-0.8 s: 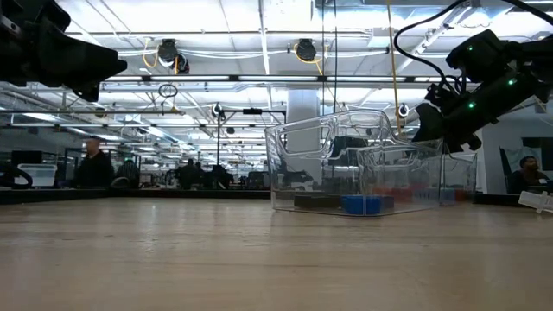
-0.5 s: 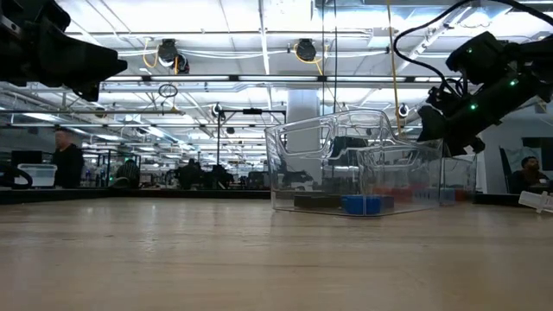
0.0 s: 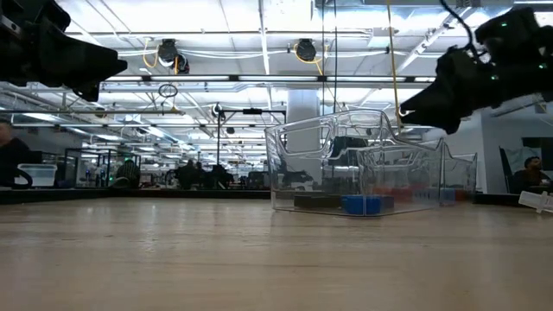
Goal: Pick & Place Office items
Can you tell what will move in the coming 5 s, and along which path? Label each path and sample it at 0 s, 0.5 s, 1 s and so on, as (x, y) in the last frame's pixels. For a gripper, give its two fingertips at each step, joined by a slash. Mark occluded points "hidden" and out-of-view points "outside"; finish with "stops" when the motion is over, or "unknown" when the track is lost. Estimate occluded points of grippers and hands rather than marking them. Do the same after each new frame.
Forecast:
robot's right gripper: (402, 105)/(403, 118) (415, 59)/(404, 78) outside/(450, 25) outside/(454, 15) (459, 23)/(436, 45) (455, 49)/(434, 67) (448, 84)/(432, 96) (444, 64)/(428, 78) stops

